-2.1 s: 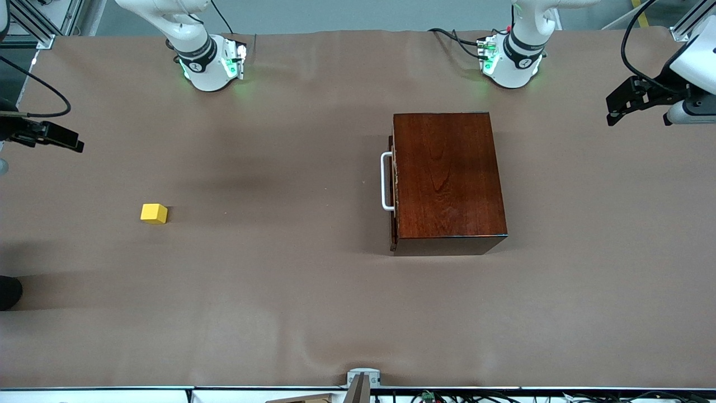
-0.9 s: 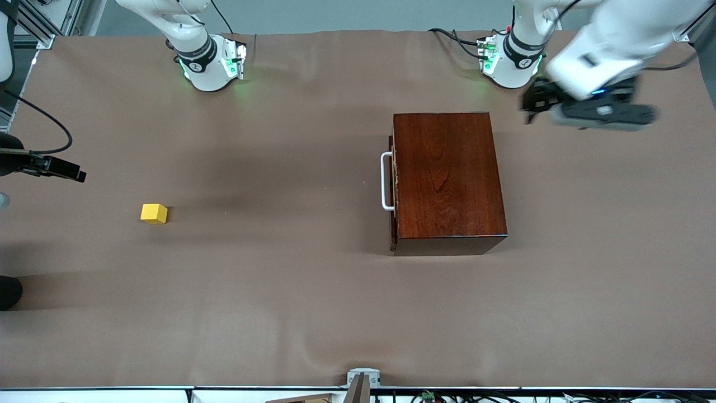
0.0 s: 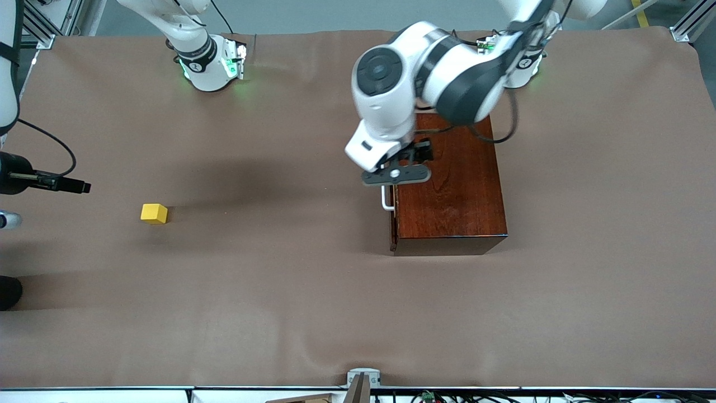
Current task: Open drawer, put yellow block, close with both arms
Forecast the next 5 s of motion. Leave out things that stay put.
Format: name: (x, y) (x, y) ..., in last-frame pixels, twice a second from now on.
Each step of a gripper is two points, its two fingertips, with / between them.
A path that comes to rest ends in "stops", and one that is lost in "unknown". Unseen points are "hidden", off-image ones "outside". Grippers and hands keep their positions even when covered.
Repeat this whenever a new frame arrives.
wooden drawer with white handle: (437, 182) (437, 182) (437, 182) (437, 182) (437, 182) (435, 182) (422, 182) (407, 182) (395, 182) (388, 182) (388, 182)
robot's left gripper: (379, 168)/(417, 165) (357, 179)/(390, 173) (354, 182)/(386, 176) (354, 182)/(384, 177) (356, 183)/(385, 179) (354, 184)/(383, 180) (339, 187)/(368, 181) (325, 189)/(355, 182) (311, 188)/(341, 181) (300, 188)/(332, 182) (312, 192)/(345, 183)
robot's right gripper: (50, 181)/(87, 188) (53, 185)/(84, 194) (72, 181)/(102, 191) (82, 181)/(112, 191) (91, 184)/(120, 193) (109, 186)/(136, 195) (117, 189)/(144, 198) (127, 199)/(155, 206) (126, 206)/(155, 210) (133, 208)/(160, 211) (144, 209)/(160, 211)

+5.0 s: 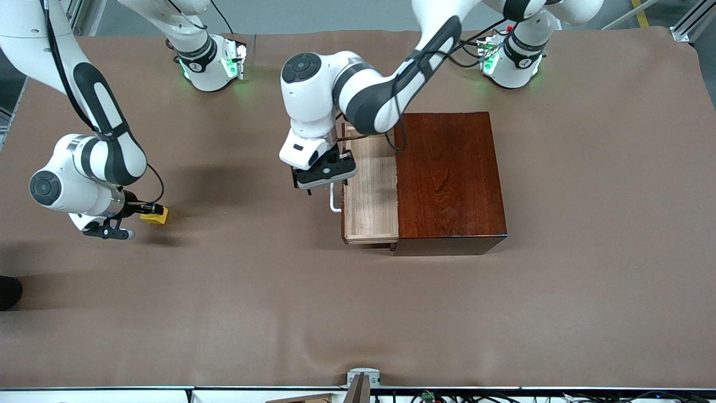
yellow block: (154, 214) (154, 214) (148, 210) (142, 204) (147, 197) (165, 191) (202, 184) (242, 176) (285, 172) (325, 170) (342, 170)
robot's left gripper: (310, 192)/(343, 183) (347, 185)/(386, 173) (424, 185)/(468, 174) (502, 176)/(552, 169) (561, 160)/(614, 155) (596, 149)/(650, 145) (614, 145)/(670, 144) (608, 140)/(664, 141) (590, 131)/(643, 134) (596, 125)/(649, 126) (598, 125)/(651, 126)
robot's right gripper: (144, 209)/(160, 211) (143, 209)/(159, 211) (136, 206)/(153, 208) (130, 198)/(147, 200) (131, 190)/(148, 194) (147, 185)/(164, 191) (191, 178)/(205, 190) (239, 168)/(249, 185) (281, 161)/(286, 181) (331, 161)/(333, 181) (353, 163)/(355, 182)

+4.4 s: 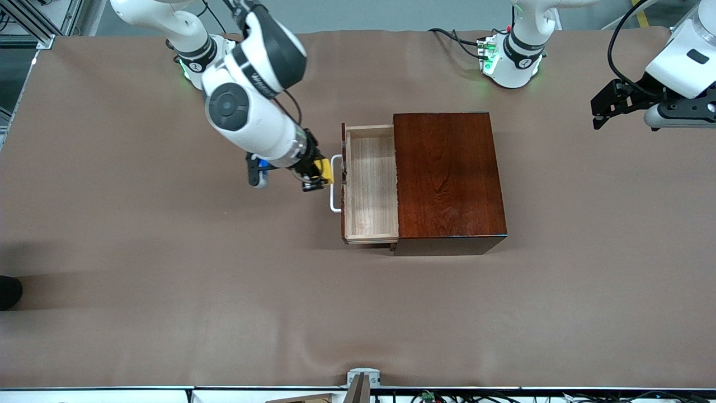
yellow block: (321, 170) (339, 170) (356, 170) (365, 172) (364, 175) stops
robot's left gripper: (597, 126)/(650, 127) (598, 125)/(651, 126) (596, 125)/(649, 126) (596, 125)/(649, 126) (594, 125)/(647, 126) (586, 125)/(638, 127) (572, 125)/(624, 129) (502, 121)/(551, 120) (380, 137)/(420, 129) (307, 159)/(340, 147) (272, 164)/(302, 151)
robot's right gripper: (322, 161)/(325, 181) (349, 163)/(351, 183) (365, 158)/(367, 177) (365, 166)/(367, 184) (363, 168)/(366, 189) (356, 160)/(363, 192) (303, 161)/(318, 195) (243, 164)/(264, 197) (185, 163)/(209, 194) (109, 157)/(140, 180) (59, 133)/(100, 143)

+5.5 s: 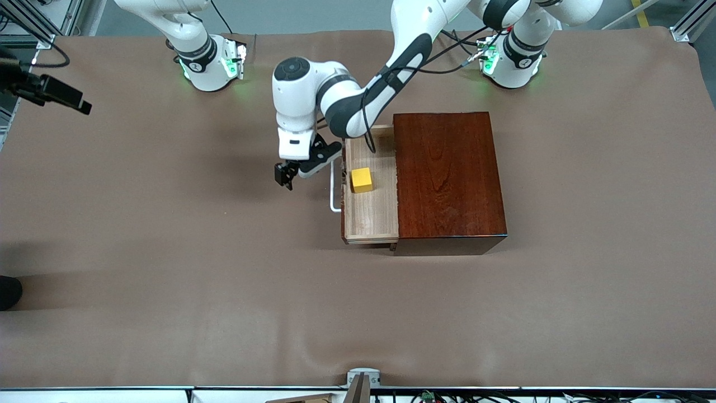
yellow block: (361, 179) (363, 179) (378, 178) (394, 177) (403, 177) hidden hidden hidden hidden hidden hidden
wooden drawer with white handle: (388, 182) (389, 182) (404, 182) (419, 182) (429, 182) (434, 182) stops
robot's left gripper: (289, 187)/(313, 170) (306, 198)/(327, 178) (326, 200)/(345, 178) (339, 200)/(357, 176) (358, 202)/(372, 175) (365, 203)/(378, 175) (353, 199)/(371, 174) (347, 189)/(374, 166) (387, 191)/(421, 169) (440, 194)/(481, 175) (513, 190)/(559, 177)
robot's right gripper: (48, 103)/(89, 111) (37, 106)/(81, 112) (5, 117)/(52, 124) outside/(41, 125) outside/(43, 125) outside/(43, 125) outside/(43, 125) outside/(45, 125) outside/(45, 125) outside/(44, 124) outside/(34, 117)

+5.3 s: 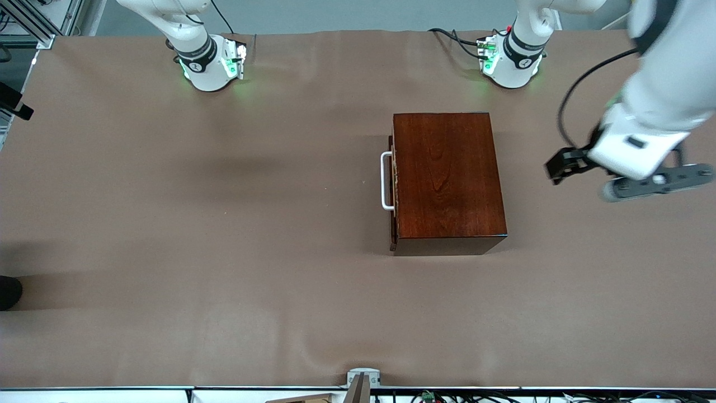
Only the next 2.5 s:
robot's left gripper: (558, 180)/(608, 171) (614, 148)/(667, 146) (611, 132)/(663, 130) (620, 130)/(673, 129) (620, 129)/(674, 129) (632, 129)/(687, 128)

